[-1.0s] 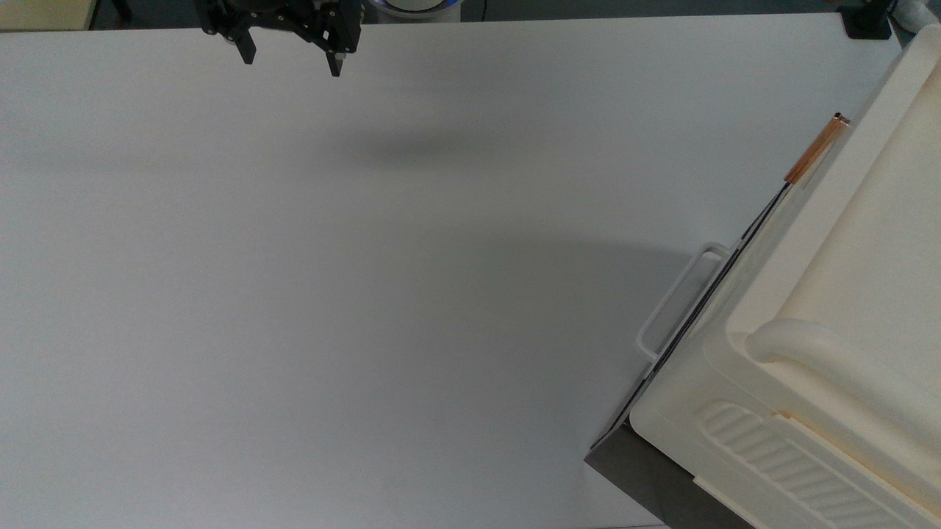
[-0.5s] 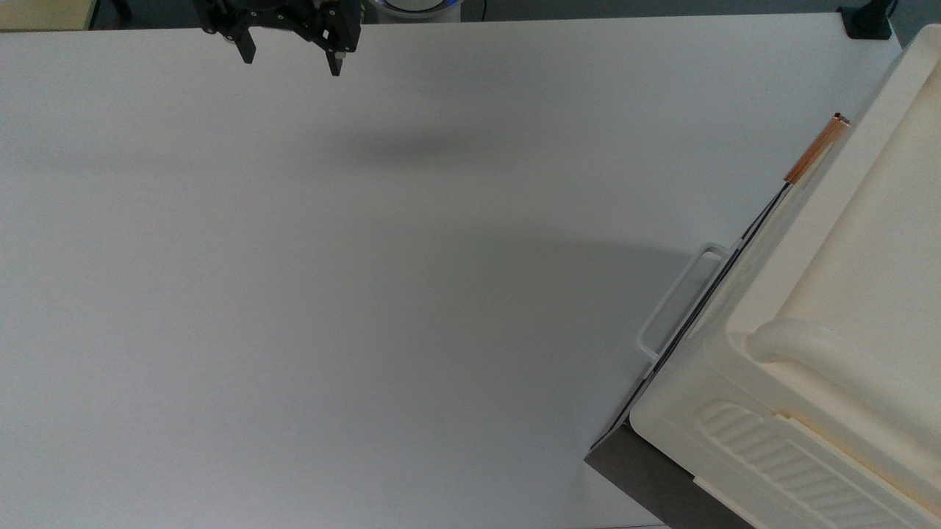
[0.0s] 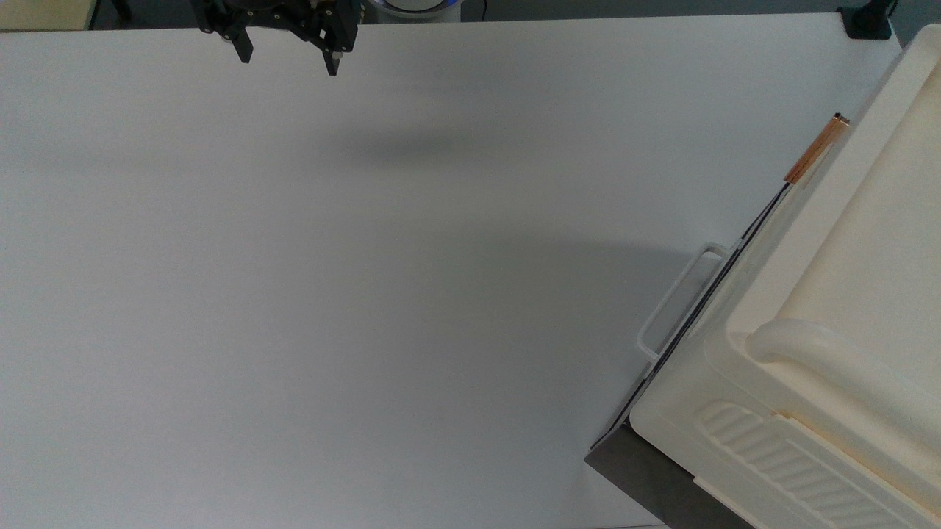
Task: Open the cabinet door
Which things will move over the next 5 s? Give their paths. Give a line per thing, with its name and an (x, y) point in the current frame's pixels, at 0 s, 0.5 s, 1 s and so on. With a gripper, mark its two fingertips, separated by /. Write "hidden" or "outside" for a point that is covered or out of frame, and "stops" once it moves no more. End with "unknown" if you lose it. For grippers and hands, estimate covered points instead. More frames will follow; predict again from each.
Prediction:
cream cabinet door with copper handle: (775, 223) (775, 223) (775, 223) (775, 223) (775, 223) (775, 223) (775, 223) (777, 225) (779, 225) (739, 221) (654, 219)
gripper: (255, 63)/(334, 74) (259, 64)/(338, 75) (252, 56)/(332, 67) (339, 76)/(423, 71) (565, 111)/(640, 83) (706, 132)/(764, 99) (788, 160)/(822, 138) (800, 156)/(826, 139) (819, 146)/(828, 140) (759, 113)/(769, 108) (547, 30)/(591, 19)

